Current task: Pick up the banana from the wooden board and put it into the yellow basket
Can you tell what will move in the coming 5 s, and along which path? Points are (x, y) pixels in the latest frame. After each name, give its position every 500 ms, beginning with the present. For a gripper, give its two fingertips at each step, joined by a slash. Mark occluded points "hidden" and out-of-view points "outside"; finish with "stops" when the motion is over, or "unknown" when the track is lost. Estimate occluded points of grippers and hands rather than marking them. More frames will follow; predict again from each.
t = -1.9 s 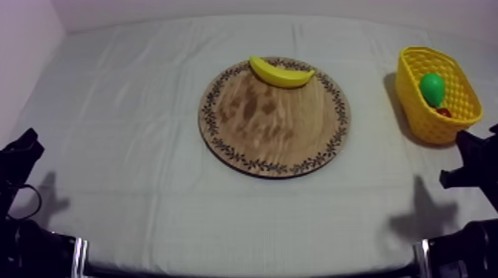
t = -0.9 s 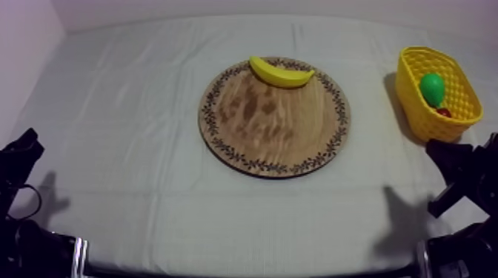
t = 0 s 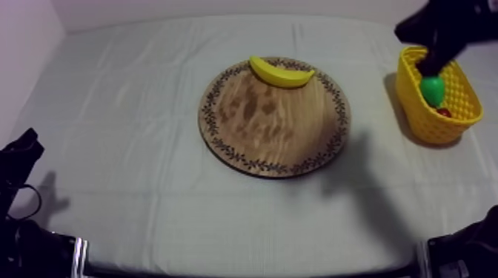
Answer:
yellow banana: (280, 76) (280, 76) (280, 76) (280, 76) (280, 76) (280, 76) (280, 76) (280, 77) (282, 74) (292, 53) (306, 16)
robot's right gripper: (390, 44)/(390, 43) (338, 2)/(339, 2) (297, 7)/(301, 2) (285, 27)/outside (275, 64)/(299, 31) (266, 95)/(288, 64) (260, 106)/(281, 77) (260, 105)/(278, 80) (265, 99)/(273, 87) (275, 76)/(283, 63) (289, 39)/(299, 25)

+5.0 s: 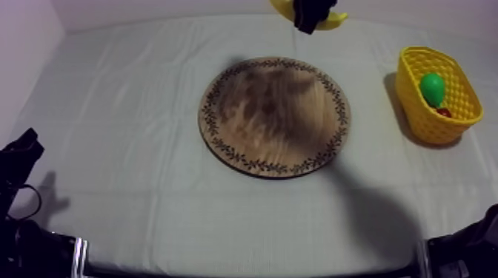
yellow banana: (306, 16) (351, 20) (392, 36) (432, 52) (461, 69) (444, 89) (433, 101) stops
robot's right gripper: (289, 39)/(299, 25) (327, 41)/(340, 29) (402, 50)/(417, 44) (444, 56)/(459, 54) (432, 75)/(447, 73) (412, 96)/(433, 95) (407, 95)/(444, 93) (429, 82)/(467, 82) (458, 85)/(488, 85) (483, 95)/(489, 95) (475, 117)/(476, 117)

